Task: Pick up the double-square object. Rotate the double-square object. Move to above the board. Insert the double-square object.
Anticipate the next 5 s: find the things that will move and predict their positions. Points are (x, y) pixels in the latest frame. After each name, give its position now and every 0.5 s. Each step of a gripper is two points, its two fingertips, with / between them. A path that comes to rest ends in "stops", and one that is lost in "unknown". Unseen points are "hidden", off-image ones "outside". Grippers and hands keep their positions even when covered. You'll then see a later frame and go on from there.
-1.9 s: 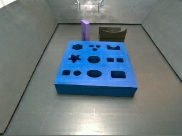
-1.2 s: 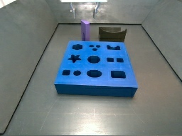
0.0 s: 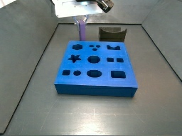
purple double-square block: (82, 32) (81, 32) (79, 24) (77, 17) (75, 10) (73, 6) (72, 3) (71, 3) stops
gripper: (86, 30)/(79, 31) (85, 30)/(78, 31) (85, 27)/(77, 28) (81, 16)/(73, 17) (79, 2)/(70, 3) outside outside outside outside outside outside

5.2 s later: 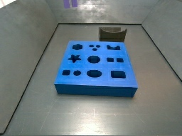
purple double-square block: (70, 3) (70, 6) (70, 9) (70, 15) (71, 25) (72, 31) stops
gripper: outside outside (71, 4)/(72, 2) (72, 16)/(73, 13) (73, 25)/(74, 22) (74, 33)/(75, 26) (74, 27)/(75, 20) (73, 17)/(73, 11) (76, 17)/(70, 12) (79, 16)/(67, 12) (81, 15)/(65, 13)

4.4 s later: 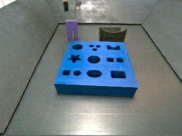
purple double-square block: (72, 31) (72, 31) (72, 31) (72, 31) (73, 29) (74, 27) (74, 18) (75, 8) (75, 3) (75, 1) (76, 1)
gripper: (79, 17)/(68, 12) (81, 16)/(65, 13) (82, 14)/(64, 14) (82, 15)/(63, 15) (82, 24)/(65, 24) (78, 30)/(70, 30) (79, 18)/(71, 19) (80, 4)/(72, 5) outside outside outside

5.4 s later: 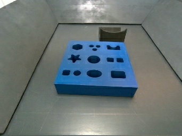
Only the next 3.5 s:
purple double-square block: hidden hidden (93, 2) (104, 9) (113, 20) (118, 35) (118, 45) (116, 52)
gripper: outside outside outside outside (121, 22)/(107, 23) (125, 36)/(113, 36) (124, 45)/(112, 46) (122, 52)/(111, 52)

